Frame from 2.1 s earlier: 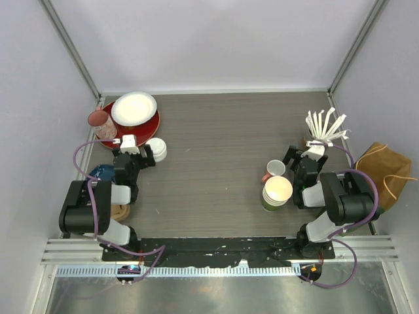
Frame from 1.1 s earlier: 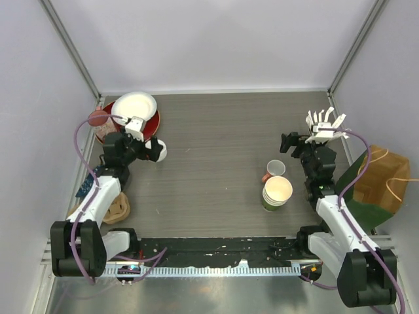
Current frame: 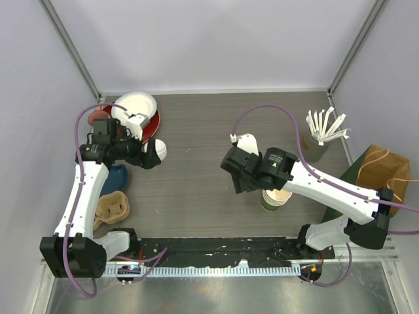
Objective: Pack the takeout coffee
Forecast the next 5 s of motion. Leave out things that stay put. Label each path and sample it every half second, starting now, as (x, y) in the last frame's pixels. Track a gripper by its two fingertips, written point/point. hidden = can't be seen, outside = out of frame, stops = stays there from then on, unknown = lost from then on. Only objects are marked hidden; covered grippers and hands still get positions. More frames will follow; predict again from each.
green paper cup: (277, 192) (277, 192) (280, 192) (278, 188) (273, 175) hidden hidden (208, 146) (203, 149) stops
robot's left gripper: (144, 154)/(160, 161) (145, 155)/(160, 161) (145, 155)/(160, 161) (144, 154)/(160, 160) (145, 154)/(161, 160) (146, 154)/(161, 160) (135, 147)/(154, 151) stops
robot's right gripper: (241, 184)/(256, 180) (253, 184)/(270, 181) (270, 191)/(275, 190) (271, 187)/(271, 187) (264, 172)/(264, 172) (263, 157)/(263, 157) (211, 138)/(212, 137) (198, 150)/(198, 150) (190, 153)/(199, 138) (252, 177)/(267, 172) (261, 188)/(267, 187)

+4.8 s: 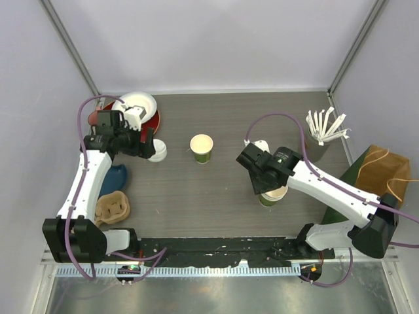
green paper cup: (273, 188) (276, 189) (290, 185) (301, 179) (301, 179) (303, 174) (308, 160) (275, 134) (242, 135) (238, 140) (239, 143)
stack of green paper cups: (272, 192) (274, 192) (288, 188) (299, 182) (299, 181) (298, 179) (300, 175) stops
robot's right gripper: (260, 190)/(268, 188) (266, 186)/(267, 186) (283, 180)/(283, 180) (291, 173)/(292, 173) (290, 173)/(291, 173) (294, 166)/(294, 166) (299, 154)/(299, 154) (285, 131)/(286, 131) (232, 133)/(232, 133) (232, 144)/(232, 144) (232, 152)/(234, 149)

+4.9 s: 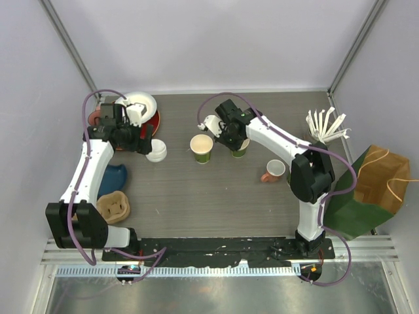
white cup lid: (155, 148) (155, 148) (155, 148) (155, 148) (155, 148) (155, 145) (157, 136) (191, 142) (201, 145) stops
robot's left gripper: (132, 144)/(151, 149) (148, 133)/(159, 139) (161, 141)/(166, 146) (160, 144)/(165, 148) (161, 148)/(164, 150) (162, 148)/(162, 148) (163, 138)/(163, 138) (198, 139)/(198, 140) (205, 147)/(205, 147) stops
robot's right gripper: (233, 150)/(233, 149) (229, 149)/(236, 137) (231, 144)/(241, 129) (233, 148)/(242, 133) (233, 147)/(243, 133) (234, 147)/(244, 132) (235, 146)/(245, 132) (246, 125)/(261, 118) (242, 128)/(257, 121) stops

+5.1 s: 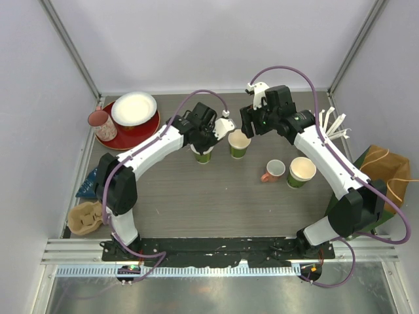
robot's left gripper: (207, 149)/(207, 149) (204, 147)/(208, 153) (204, 137)/(208, 143) (188, 133)/(188, 133) (198, 135)/(199, 135) (199, 141)/(199, 141) (195, 139)/(195, 139) (195, 141)/(195, 142) (187, 130)/(189, 131) (175, 134)/(180, 135) (175, 135)/(181, 136)
robot's right gripper: (243, 131)/(257, 123) (242, 132)/(257, 125) (243, 127)/(253, 123) (207, 123)/(207, 123) (201, 133)/(201, 133) (202, 140)/(202, 140) (204, 135)/(204, 135) (206, 143)/(206, 143) (195, 132)/(202, 127) (192, 147)/(197, 138) (197, 152)/(200, 146)

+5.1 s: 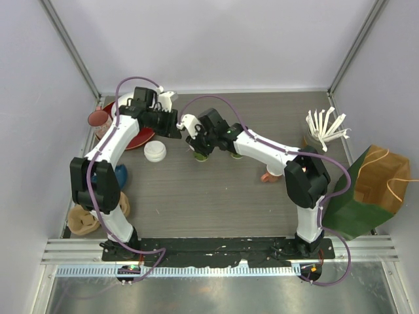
white cup lid: (155, 150) (155, 150) (155, 150) (155, 150) (155, 150) (154, 150) (152, 148) (156, 132) (210, 120) (239, 139) (239, 138)
robot's left gripper: (175, 135)/(181, 137) (176, 137)/(183, 139) (158, 142)/(164, 147) (147, 146)/(151, 155) (152, 149)/(155, 155) (154, 153)/(154, 154) (155, 149)/(155, 149) (155, 132)/(155, 132) (217, 120)/(217, 120) (239, 141)/(239, 141) (242, 143)/(242, 143)
robot's right gripper: (197, 151)/(199, 146) (191, 150)/(198, 139) (193, 143)/(201, 130) (199, 152)/(207, 139) (199, 153)/(206, 140) (198, 154)/(205, 141) (198, 154)/(204, 142) (203, 146)/(212, 136) (267, 114)/(281, 114) (276, 120)/(290, 121) (276, 121)/(290, 121)

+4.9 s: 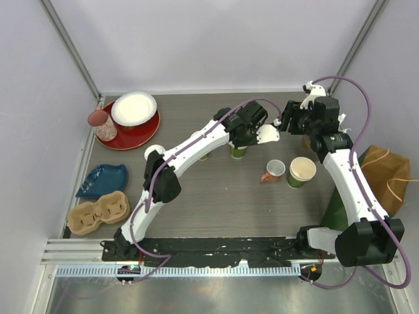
robot's left gripper: (242, 142)/(242, 142) (243, 144)/(244, 144) (244, 144)/(244, 144) (243, 143)/(243, 143) (244, 144)/(244, 144) (245, 145)/(245, 146) (246, 148)/(246, 148) (246, 145)/(247, 150) (246, 141)/(247, 151) (244, 138)/(245, 141) (232, 128)/(232, 128)
robot's right gripper: (276, 120)/(290, 121) (277, 121)/(291, 122) (278, 122)/(292, 123) (279, 123)/(292, 123) (279, 124)/(293, 124) (280, 124)/(294, 124) (281, 125)/(295, 125) (281, 125)/(295, 126) (281, 121)/(295, 121) (281, 109)/(284, 110) (243, 131)/(243, 131)

